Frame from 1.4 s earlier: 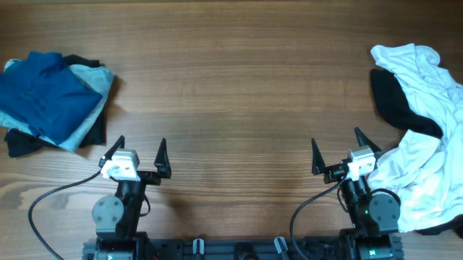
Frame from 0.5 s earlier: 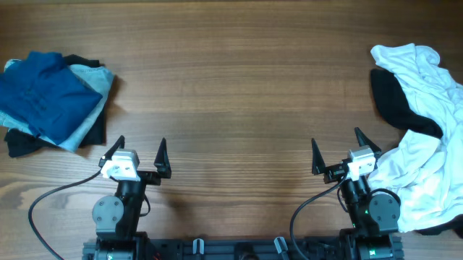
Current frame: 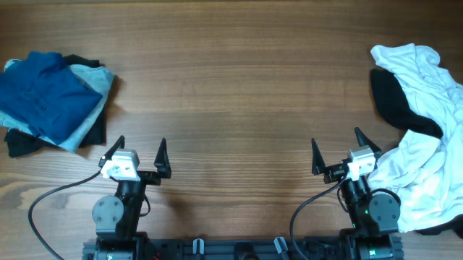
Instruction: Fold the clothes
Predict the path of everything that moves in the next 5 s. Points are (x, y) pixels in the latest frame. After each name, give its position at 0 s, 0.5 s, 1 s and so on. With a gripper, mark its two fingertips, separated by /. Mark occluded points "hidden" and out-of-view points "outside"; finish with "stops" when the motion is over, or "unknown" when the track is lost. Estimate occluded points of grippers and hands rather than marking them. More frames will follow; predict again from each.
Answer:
white t-shirt: (428, 137) (428, 137) (428, 137) (428, 137) (426, 132) (425, 126) (414, 116) (371, 100) (348, 118) (346, 121) (346, 121)
black garment with white logo: (421, 141) (421, 141) (421, 141) (421, 141) (418, 141) (416, 141) (412, 142) (407, 146) stops
robot's left gripper: (123, 138)/(162, 140) (123, 138)/(162, 140) (124, 139)/(162, 140) (123, 137)/(161, 134) (127, 135)/(164, 131) (127, 135)/(164, 131) (126, 132)/(163, 128) (126, 131)/(163, 127) (127, 130)/(163, 126) (184, 115)/(211, 116) (220, 113)/(220, 113)
robot's right gripper: (314, 139)/(354, 129) (314, 139)/(354, 129) (316, 140)/(354, 133) (328, 132)/(367, 134) (358, 152)/(384, 174) (373, 172)/(373, 172) (421, 81)/(421, 81) (293, 77)/(293, 77) (234, 85)/(257, 71) (320, 81)/(351, 91) (324, 86)/(355, 98)

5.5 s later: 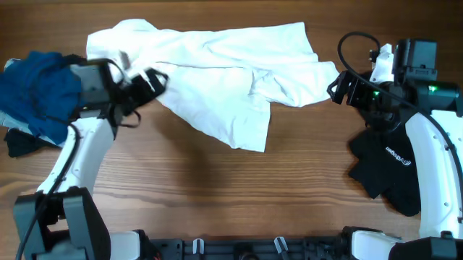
white t-shirt: (216, 72) (216, 72) (211, 81) (204, 94) (204, 94) (204, 94) (204, 94) (203, 92) (202, 90) (201, 88) (215, 65)
black garment with white logo: (403, 143) (403, 143) (403, 143) (403, 143) (402, 139) (422, 146) (429, 150) stops
robot's left gripper: (139, 89)/(164, 76) (203, 135)/(226, 119) (189, 150)/(189, 150) (126, 156)/(126, 156) (128, 158)/(128, 158) (128, 159)/(128, 159) (128, 159)/(128, 159) (128, 159)/(128, 159) (128, 158)/(128, 158) (136, 132)/(136, 132) (74, 68)/(74, 68)
robot's right gripper: (330, 89)/(363, 101) (331, 91)/(365, 102) (334, 92)/(369, 104) (313, 117)/(340, 129) (355, 132)/(355, 132) (427, 152)/(427, 152) (430, 118)/(432, 121) (310, 130)/(325, 137) (315, 136)/(316, 136) (337, 94)/(337, 95) (433, 39)/(433, 39)

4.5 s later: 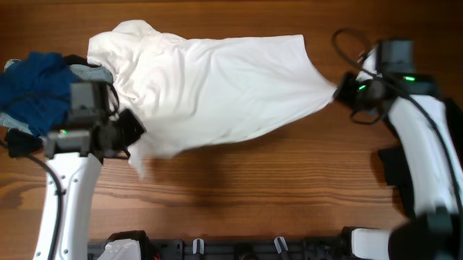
white t-shirt: (201, 88) (215, 65) (228, 43) (239, 31) (239, 62) (245, 77) (250, 88) stops
robot's left gripper: (136, 132)/(136, 132) (74, 68)/(74, 68) (111, 23)/(111, 23) outside (154, 108)/(154, 108) (157, 150)/(168, 145) (142, 110)/(149, 106) (137, 92)/(148, 84) (144, 91)/(144, 91) (114, 78)/(115, 77) (138, 93)/(152, 84)
robot's right gripper: (337, 94)/(337, 95) (433, 39)/(433, 39) (397, 13)/(397, 13) outside (381, 102)/(381, 102) (391, 137)/(391, 137) (390, 135)/(391, 135) (387, 133)/(387, 133) stops

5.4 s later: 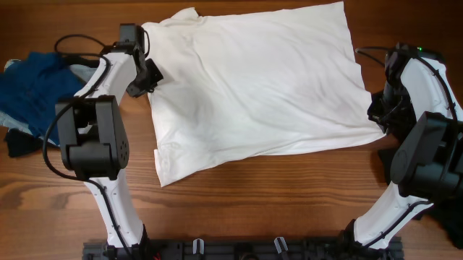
white t-shirt: (250, 88) (238, 86) stops
robot's left gripper: (147, 87)/(147, 87) (122, 93)/(124, 93) (127, 116)/(144, 109) (133, 129)/(144, 123) (128, 120)/(139, 112) (132, 117)/(143, 109) (131, 118)/(141, 110) (130, 112)/(130, 112) (103, 96)/(119, 90) (130, 138)/(147, 130) (154, 117)/(160, 114)

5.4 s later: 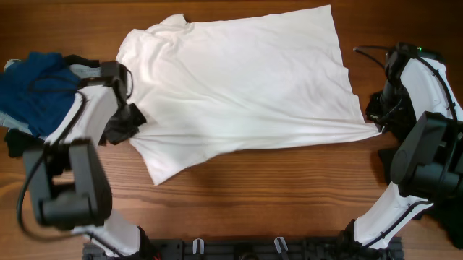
robot's left gripper: (129, 136)/(129, 136) (125, 150)/(141, 140) (155, 160)/(162, 156) (149, 146)/(149, 146) (140, 155)/(140, 155) (127, 135)/(127, 135) (132, 109)/(132, 109) (132, 104)/(132, 104) (127, 105)/(127, 105) (158, 100)/(173, 93) (187, 128)/(204, 128)
robot's right gripper: (382, 131)/(383, 131) (382, 131)/(383, 131) (381, 131)/(382, 131) (371, 129)/(372, 129) (384, 130)/(384, 130) (396, 104)/(396, 104) (360, 92)/(360, 92) (353, 79)/(354, 79) (358, 77)/(360, 77) (346, 110)/(347, 110) (341, 122)/(341, 122)

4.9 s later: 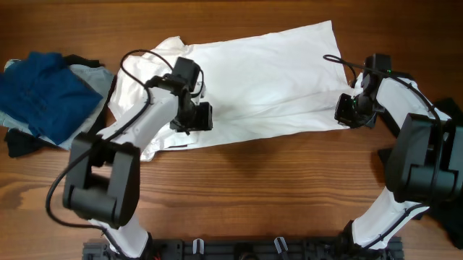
robot's left gripper: (192, 126)/(209, 126) (187, 133)/(196, 133) (185, 113)/(185, 113) (174, 100)/(174, 100) (174, 117)/(185, 115) (186, 117)/(197, 116) (179, 95)/(179, 95) (183, 119)/(197, 118) (187, 120)/(187, 120) (155, 105)/(173, 100) (142, 140)/(156, 136)

